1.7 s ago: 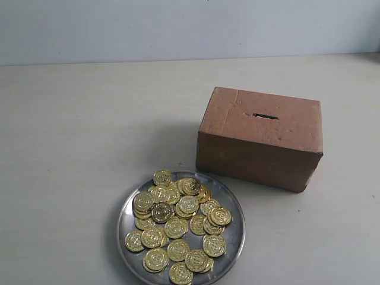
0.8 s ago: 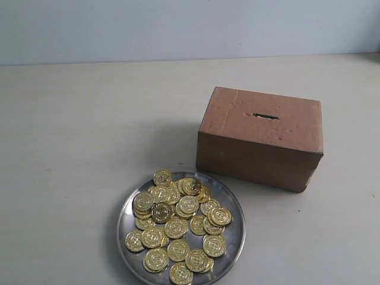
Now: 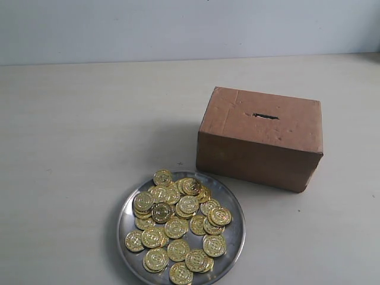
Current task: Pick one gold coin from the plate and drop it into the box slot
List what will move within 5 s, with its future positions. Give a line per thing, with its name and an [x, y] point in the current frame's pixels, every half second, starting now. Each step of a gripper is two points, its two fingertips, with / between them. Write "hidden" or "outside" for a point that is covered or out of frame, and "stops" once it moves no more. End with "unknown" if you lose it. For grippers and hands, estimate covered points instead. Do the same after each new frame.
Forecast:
robot's right gripper: [379, 45]/[379, 45] [298, 56]/[298, 56] [250, 102]/[250, 101] [201, 158]/[202, 158] [184, 199]/[185, 192] [165, 218]/[171, 188] [134, 206]/[144, 179] [134, 220]/[142, 192] [136, 215]/[147, 188] [137, 217]/[148, 190] [132, 217]/[146, 189]

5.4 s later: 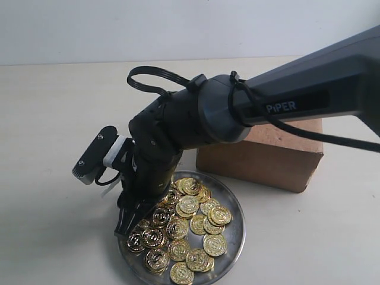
round metal plate of coins: [181, 229] [181, 229] [180, 230] [176, 235] [172, 237] stops
robot's right gripper: [133, 216]/[146, 190] [135, 216]/[147, 191] [135, 221]/[149, 191] [138, 217]/[147, 198] [143, 210]/[151, 194] [133, 214]/[155, 190] [132, 205]/[155, 183] [132, 211]/[157, 190] [133, 215]/[156, 197] [136, 212]/[156, 197] [138, 210]/[156, 197]

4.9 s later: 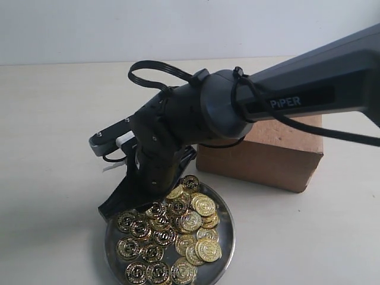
robot's left gripper: outside outside outside outside outside outside outside [71, 111]/[71, 111] [112, 154]/[125, 134] [133, 160]/[148, 138] [141, 161]/[156, 140]
robot's right gripper: [136, 208]/[154, 195] [139, 216]/[164, 197] [143, 217]/[164, 201] [145, 218]/[164, 203] [140, 211]/[160, 193] [141, 214]/[161, 190] [146, 210]/[165, 184] [155, 201]/[172, 174] [157, 182]/[171, 154] [160, 177]/[172, 150] [144, 169]/[157, 143]

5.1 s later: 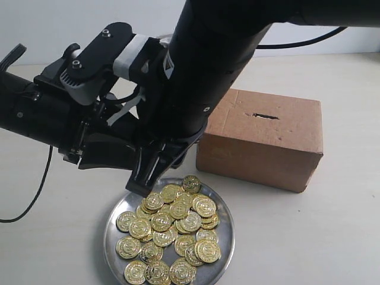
gold coin: hidden hidden hidden hidden hidden [141, 154] [177, 82] [226, 58] [260, 94] [267, 104] [266, 113]
robot's left gripper: [145, 165]/[160, 145] [148, 162]/[158, 147] [152, 155]/[158, 145] [154, 150]/[155, 149] [154, 152]/[154, 151] [149, 153]/[149, 153] [177, 60]/[177, 61] [238, 68]/[239, 69] [267, 94]/[267, 95] [271, 110]/[271, 111] [269, 115]/[269, 116]
robot's right gripper: [144, 167]/[157, 141] [142, 164]/[156, 139] [137, 159]/[151, 134] [134, 158]/[148, 132] [123, 161]/[149, 119] [148, 140]/[189, 93] [217, 113]/[276, 71] [320, 175]/[377, 132] outside outside outside

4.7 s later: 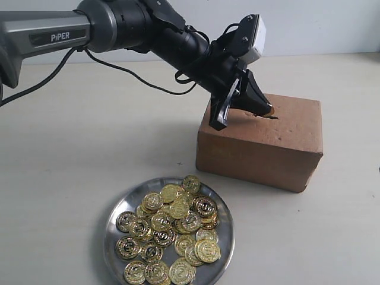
robot's left gripper: [270, 112]/[270, 113] [269, 116]/[269, 116] [270, 102]/[269, 115] [257, 65]/[257, 66] [200, 107]/[200, 108] [134, 106]/[134, 107] [59, 52]/[60, 53] [32, 77]/[32, 78] [30, 75]/[30, 76] outside outside
robot's right gripper: outside outside outside [329, 139]/outside [283, 172]/[326, 114] [300, 157]/[349, 97] outside outside outside outside outside

